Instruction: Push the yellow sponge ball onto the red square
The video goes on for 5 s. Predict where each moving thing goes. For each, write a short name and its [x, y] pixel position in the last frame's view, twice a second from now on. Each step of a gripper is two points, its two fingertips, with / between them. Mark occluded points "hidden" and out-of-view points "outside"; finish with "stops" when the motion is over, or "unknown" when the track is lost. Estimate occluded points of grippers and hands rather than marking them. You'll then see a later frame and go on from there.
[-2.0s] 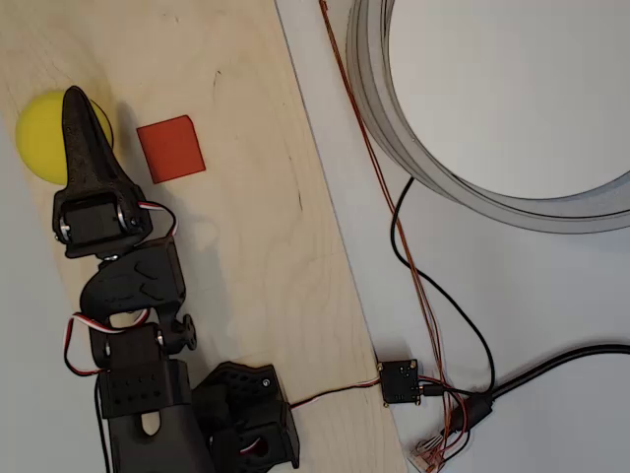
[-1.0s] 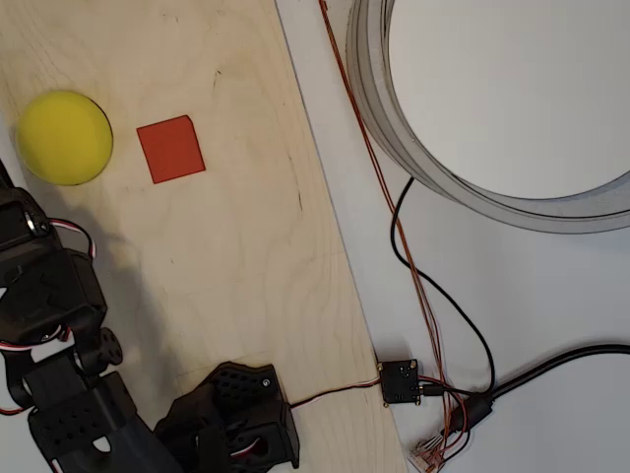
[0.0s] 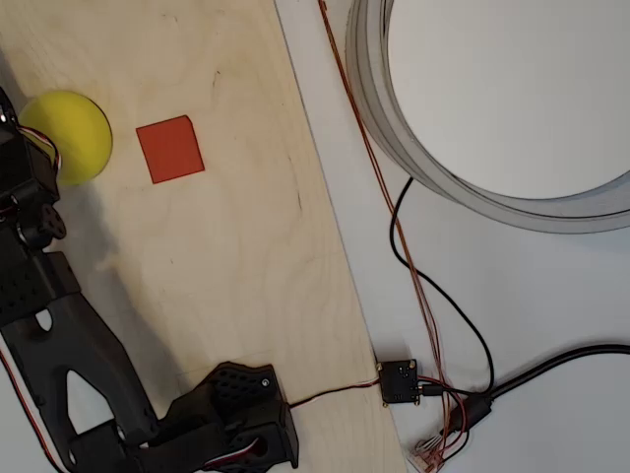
yellow sponge ball: [64, 137] [64, 137] [64, 139] [65, 141] [72, 154] [80, 167] [84, 173] [85, 174] [85, 174] [85, 174] [89, 172]
gripper: outside outside outside [20, 95]/[20, 63] [36, 118]/[37, 86] [43, 130]/[44, 100] [45, 136]/[46, 107] [18, 130]/[16, 99] [14, 165]/[16, 136] [29, 186]/[31, 158] [40, 192]/[43, 164]

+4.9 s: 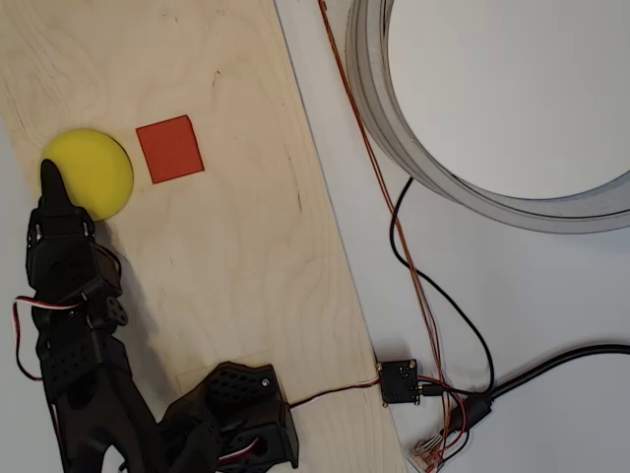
yellow sponge ball: [87, 174] [101, 165] [116, 153] [127, 144] [134, 138] [140, 132] [144, 127] stops
gripper: [40, 193]/[43, 165] [51, 180]/[56, 154] [74, 174]/[82, 150] [92, 171]/[101, 147] [104, 169]/[114, 145] [112, 168]/[123, 145] [120, 166]/[132, 144] [125, 163]/[137, 141] [126, 176]/[138, 156] [109, 158]/[116, 139] [130, 94]/[132, 74]

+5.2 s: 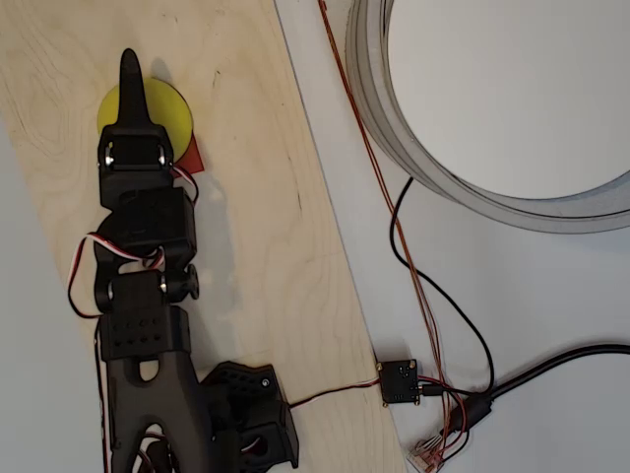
yellow sponge ball: [146, 125] [146, 125] [146, 125] [148, 126] [152, 133] [157, 148] [160, 156] stops
gripper: [127, 72]/[128, 51] [103, 55]/[104, 30] [94, 49]/[96, 23] [115, 49]/[120, 23] [125, 62]/[132, 37] [133, 82]/[142, 57] [137, 94]/[145, 69] [136, 85]/[142, 60] [113, 61]/[112, 38] [58, 46]/[46, 25] [14, 59]/outside

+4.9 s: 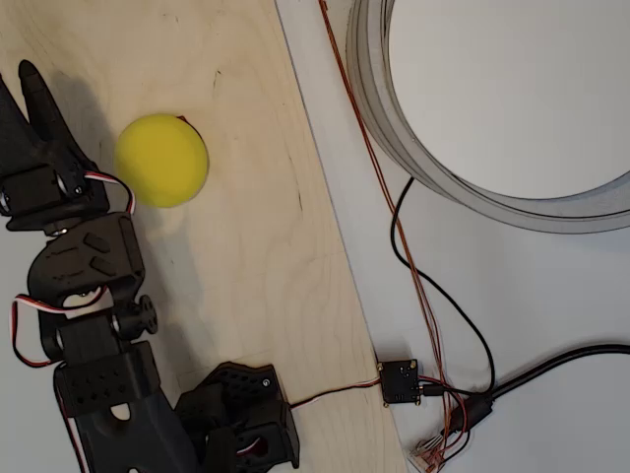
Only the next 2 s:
gripper: [22, 54]/outside [41, 42]/[39, 41] [25, 61]/outside [43, 53]/[43, 53] [16, 70]/outside

